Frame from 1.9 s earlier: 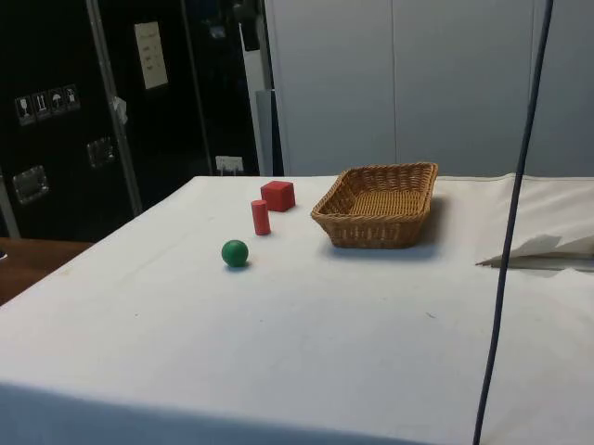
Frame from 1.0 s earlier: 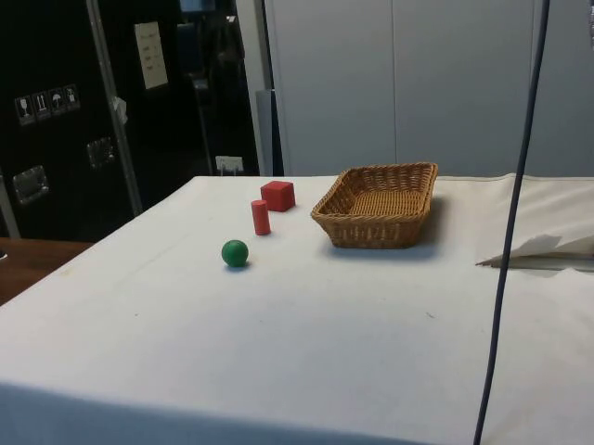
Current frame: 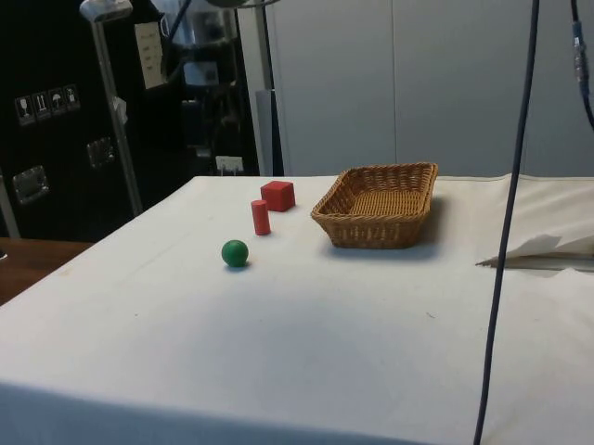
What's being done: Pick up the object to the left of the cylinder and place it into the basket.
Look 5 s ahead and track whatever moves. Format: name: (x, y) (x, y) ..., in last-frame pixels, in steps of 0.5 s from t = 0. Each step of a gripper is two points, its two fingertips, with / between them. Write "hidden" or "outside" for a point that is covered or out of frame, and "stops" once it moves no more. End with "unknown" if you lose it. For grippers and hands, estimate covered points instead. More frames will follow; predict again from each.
green ball: (235, 253) (235, 253) (235, 253) (235, 253) (235, 253) (235, 253) (235, 253) (236, 249) (239, 243) (241, 237) (249, 221)
robot gripper: (206, 167)/(234, 146) (212, 194)/(237, 169) (214, 217)/(239, 189) (216, 231)/(240, 202) (217, 242)/(242, 214) (218, 251)/(244, 225) (220, 260)/(245, 237) (226, 259)/(244, 241) (229, 253)/(245, 237) (232, 247)/(247, 233) (241, 230)/(255, 216)

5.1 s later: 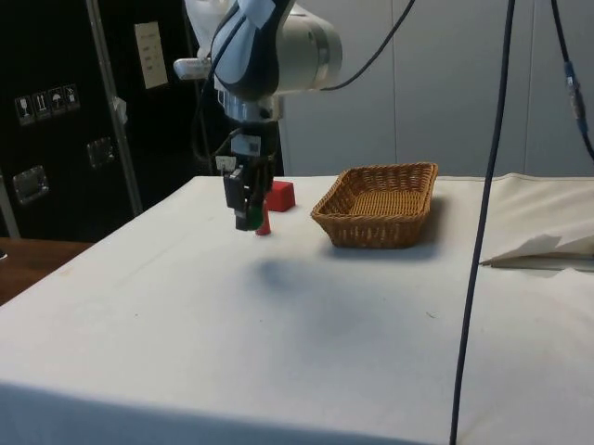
green ball: (251, 218) (251, 197) (257, 182) (268, 170) (283, 163) (303, 161) (325, 161) (341, 160) (357, 160) (370, 171) (380, 178)
robot gripper: (242, 226)/(256, 213) (242, 205)/(256, 193) (249, 189)/(263, 178) (260, 176)/(273, 167) (276, 168)/(287, 159) (297, 168)/(307, 158) (320, 168)/(328, 158) (339, 166)/(343, 156) (355, 166)/(358, 156) (369, 177)/(371, 167) (380, 184)/(381, 173)

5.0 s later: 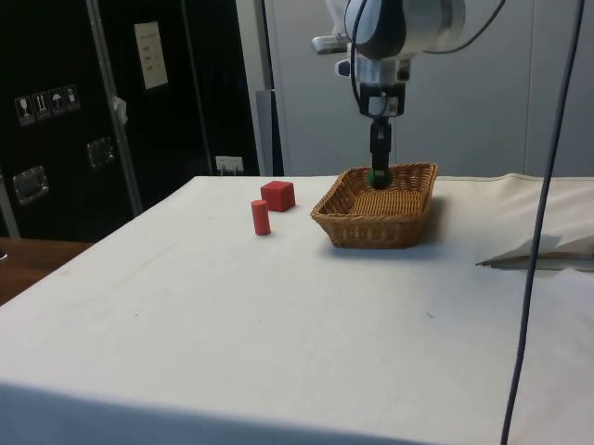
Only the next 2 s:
green ball: (380, 178) (383, 183) (393, 197) (400, 201) (406, 204)
robot gripper: (380, 184)/(381, 173) (383, 190)/(384, 179) (381, 198)/(383, 177) (366, 190)/(370, 169) (355, 183)/(359, 163)

